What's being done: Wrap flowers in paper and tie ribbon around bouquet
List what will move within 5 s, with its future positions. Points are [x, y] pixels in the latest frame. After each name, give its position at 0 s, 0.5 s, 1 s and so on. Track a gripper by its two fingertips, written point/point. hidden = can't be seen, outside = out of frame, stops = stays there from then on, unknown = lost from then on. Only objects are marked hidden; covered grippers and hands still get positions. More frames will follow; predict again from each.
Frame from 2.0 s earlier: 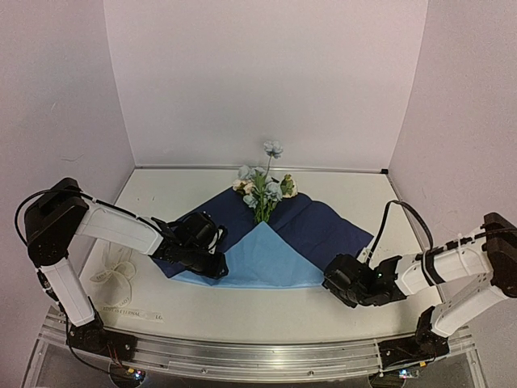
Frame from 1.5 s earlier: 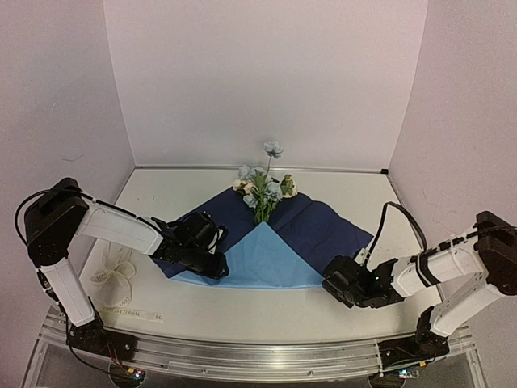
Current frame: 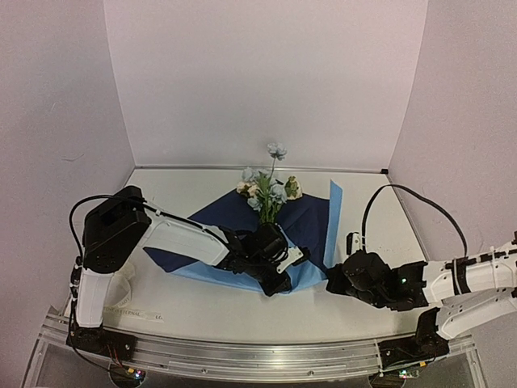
blue wrapping paper: [254, 243] [265, 245] [273, 247] [273, 247] [273, 247] [273, 247] [273, 247] [273, 248] [272, 249] [256, 250] [255, 254]
artificial flower bunch: [269, 191] [274, 192] [278, 192] [278, 192] [278, 192] [278, 192] [278, 192] [279, 193] [281, 195] [283, 197] [284, 200]
left gripper: [291, 289]/[288, 292] [291, 288]/[289, 290] [283, 283]/[281, 286] [242, 268]/[239, 271] [233, 264]/[230, 266] [229, 267]/[227, 269] [229, 270]/[227, 272] [234, 274]/[231, 277] [243, 282]/[241, 284] [248, 281]/[245, 284] [247, 275]/[245, 278]
right gripper: [326, 273]/[327, 277] [333, 277]/[335, 280] [340, 281]/[342, 285] [345, 289]/[349, 301] [338, 295]/[345, 307] [328, 289]/[336, 301] [336, 288]/[340, 298] [344, 283]/[345, 290] [348, 271]/[350, 274] [308, 272]/[310, 275] [280, 275]/[281, 278]

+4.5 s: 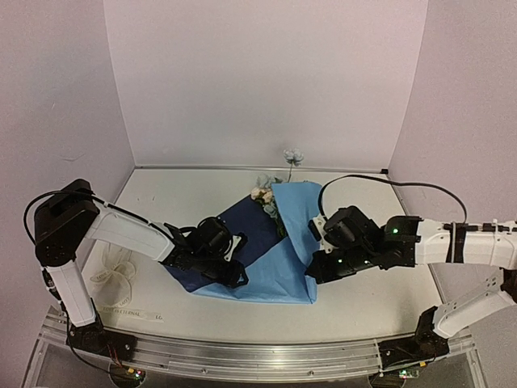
left gripper: [248, 281]/[246, 284] [247, 275]/[245, 277] [246, 265]/[245, 268] [260, 267]/[258, 269] [273, 268]/[272, 271] [289, 269]/[287, 272] [301, 270]/[299, 273] [295, 275]/[293, 277] [292, 278]/[291, 281] [294, 272]/[293, 275] [296, 254]/[295, 257]
right gripper: [305, 272]/[307, 275] [278, 276]/[279, 278] [262, 278]/[264, 280] [265, 270]/[271, 275] [270, 264]/[278, 270] [277, 258]/[286, 265] [284, 253]/[293, 261] [302, 250]/[314, 259] [331, 267]/[346, 272] [327, 261]/[341, 265] [323, 259]/[336, 263]

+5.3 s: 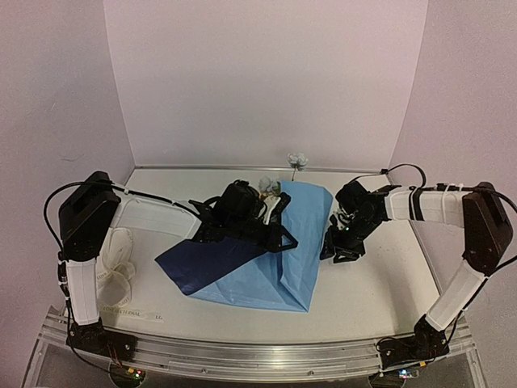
blue wrapping paper: [258, 251] [254, 254] [252, 253] [251, 250] [249, 247] stops
left gripper: [297, 243]/[296, 247] [275, 259]/[273, 262] [269, 260]/[268, 263] [267, 257]/[265, 260] [265, 256]/[263, 259] [264, 257]/[262, 260] stops
right gripper: [320, 259]/[334, 262] [323, 264]/[337, 267] [313, 243]/[327, 250] [315, 209]/[330, 222] [318, 192]/[332, 208] [320, 195]/[332, 210] [321, 199]/[332, 212] [322, 202]/[331, 213] [324, 204]/[330, 214] [325, 207]/[329, 215] [327, 206]/[329, 211]

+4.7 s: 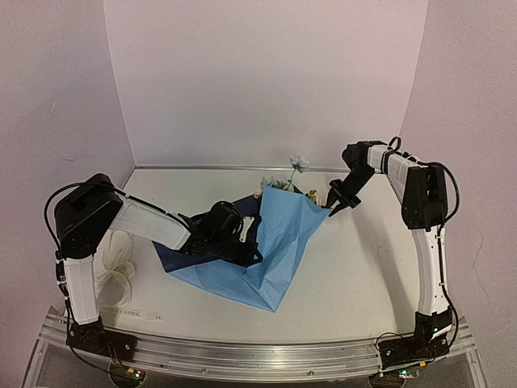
left gripper: [263, 258]/[261, 261] [258, 257]/[256, 260] [254, 256]/[253, 259] [251, 254]/[249, 258] [247, 253]/[245, 257] [242, 252]/[241, 256] [243, 261]/[242, 264] [246, 271]/[244, 275] [246, 276]/[244, 279] stops
right gripper: [326, 208]/[329, 216] [328, 206]/[331, 210] [331, 209]/[342, 218] [329, 213]/[347, 226] [303, 226]/[316, 237] [276, 239]/[286, 248] [270, 240]/[279, 249] [269, 237]/[278, 246] [281, 232]/[290, 241] [307, 222]/[316, 232] [314, 219]/[325, 228]

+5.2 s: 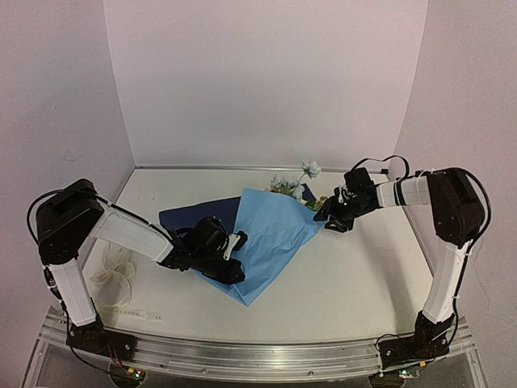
blue wrapping paper: [243, 238] [242, 239] [252, 244] [261, 248] [263, 249] [263, 249] [263, 249] [263, 249] [263, 249] [261, 248] [257, 246]
left gripper: [245, 276]/[243, 280] [245, 276]/[243, 280] [259, 283]/[257, 286] [271, 288]/[269, 291] [273, 288]/[271, 291] [273, 288]/[271, 291] [273, 288]/[271, 291] [273, 288]/[271, 291] [273, 288]/[271, 291] [272, 286]/[270, 289] [269, 278]/[267, 282]
right gripper: [313, 219]/[325, 227] [320, 217]/[323, 221] [324, 213]/[329, 217] [330, 212]/[336, 217] [317, 239]/[325, 245] [293, 272]/[299, 276] [296, 270]/[301, 274] [310, 248]/[315, 254] [322, 233]/[326, 239] [324, 237]/[329, 242] [312, 245]/[318, 250]

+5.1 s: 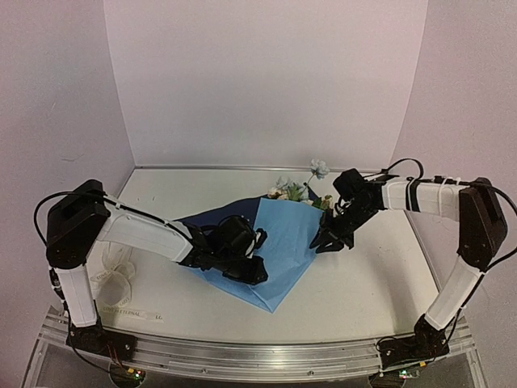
left gripper: [268, 276]/[266, 280] [230, 257]/[227, 261] [189, 265]/[185, 270] [193, 264]/[191, 269] [194, 261]/[192, 265] [193, 261]/[191, 264] [191, 261]/[190, 264] [202, 251]/[200, 254] [204, 249]/[203, 252] [200, 251]/[199, 253] [200, 250]/[198, 252]
right gripper: [309, 247]/[316, 252] [265, 266]/[271, 270] [247, 277]/[254, 281] [246, 279]/[252, 282] [246, 279]/[252, 283] [246, 284]/[252, 287] [247, 289]/[251, 291] [247, 293]/[251, 295] [251, 297]/[255, 298] [257, 302]/[261, 303] [262, 306]/[266, 306]

